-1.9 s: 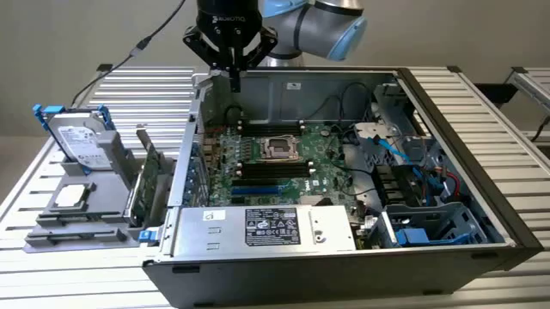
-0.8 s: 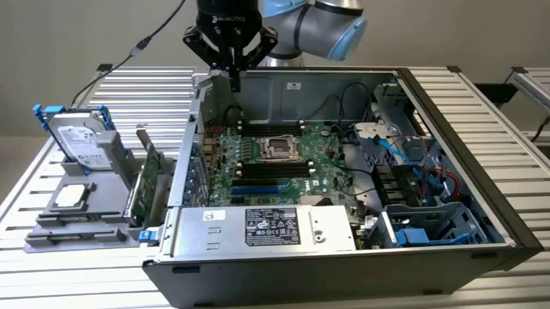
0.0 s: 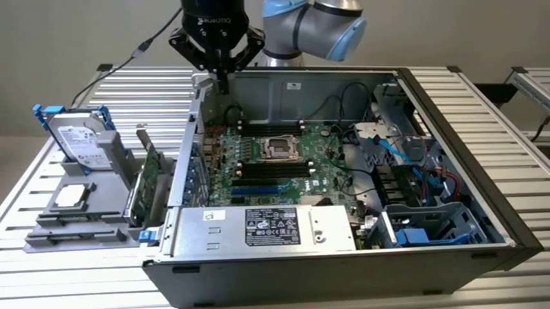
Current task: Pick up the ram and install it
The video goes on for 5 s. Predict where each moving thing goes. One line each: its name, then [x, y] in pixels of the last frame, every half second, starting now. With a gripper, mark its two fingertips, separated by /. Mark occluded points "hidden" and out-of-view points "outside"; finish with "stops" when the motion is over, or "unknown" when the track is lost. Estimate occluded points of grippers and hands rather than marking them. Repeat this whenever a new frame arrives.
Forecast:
gripper: [225, 90]/[225, 90] [211, 93]/[210, 93] [196, 96]/[195, 96] [180, 100]/[180, 100] [165, 105]/[164, 105] [152, 110]/[152, 110] [139, 116]/[139, 116] [126, 123]/[125, 123] [112, 131]/[112, 131] [100, 139]/[99, 139] [86, 147]/[86, 147]

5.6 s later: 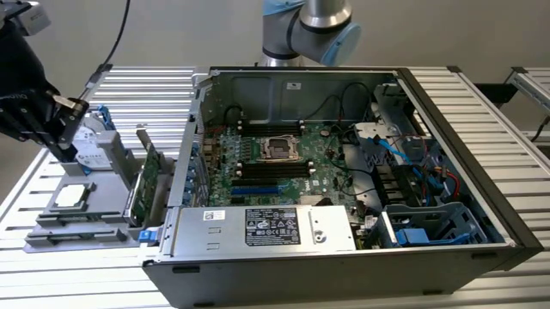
gripper: [71, 157]/[70, 157] [58, 166]/[58, 166] [47, 171]/[47, 171] [46, 171]/[46, 171] [46, 171]/[46, 171] [46, 171]/[46, 171] [47, 172]/[46, 172] [47, 173]/[47, 173] [48, 175]/[47, 175] stops

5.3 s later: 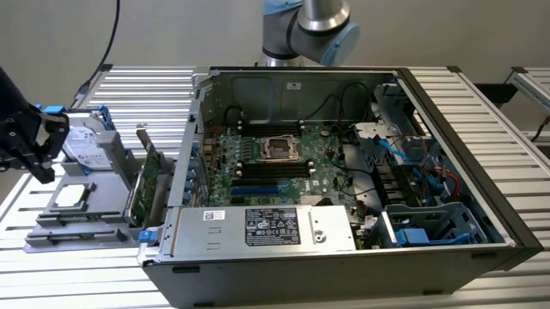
gripper: [49, 179]/[49, 179] [50, 181]/[49, 181] [51, 182]/[50, 182] [51, 184]/[51, 184] [52, 186]/[51, 186] [53, 187]/[52, 188] [53, 189]/[53, 189] stops

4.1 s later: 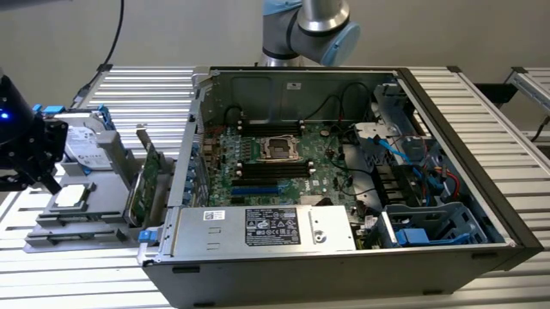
gripper: [53, 191]/[53, 191] [53, 192]/[53, 192] [53, 193]/[53, 193] [53, 194]/[53, 194] [53, 195]/[53, 195] [55, 192]/[51, 198] [58, 190]/[49, 205] [59, 196]/[51, 211] [62, 200]/[54, 215] [64, 204]/[57, 219] [67, 207]/[60, 222]

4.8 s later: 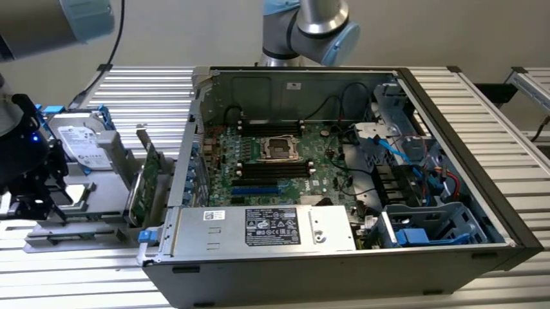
gripper: [65, 206]/[59, 221] [68, 209]/[62, 224] [70, 214]/[64, 228] [72, 219]/[66, 234] [74, 223]/[68, 238] [76, 226]/[71, 241] [79, 229]/[73, 244] stops

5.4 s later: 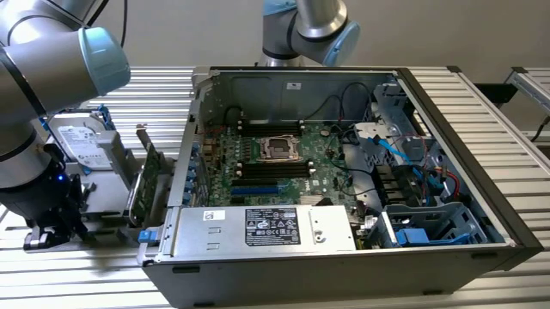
RAM stick: [75, 235] [75, 235] [75, 235] [75, 235] [75, 235] [70, 231] [64, 226] [58, 218] [56, 211] [57, 202] [62, 193]
gripper: [81, 234]/[78, 242] [80, 236]/[78, 241] [80, 237]/[79, 239] [80, 237]/[79, 239] [80, 237]/[79, 239] [77, 235]/[76, 237] [71, 228]/[70, 230] [64, 221]/[63, 223] [60, 213]/[59, 215] [61, 205]/[60, 207] [66, 194]/[65, 197]

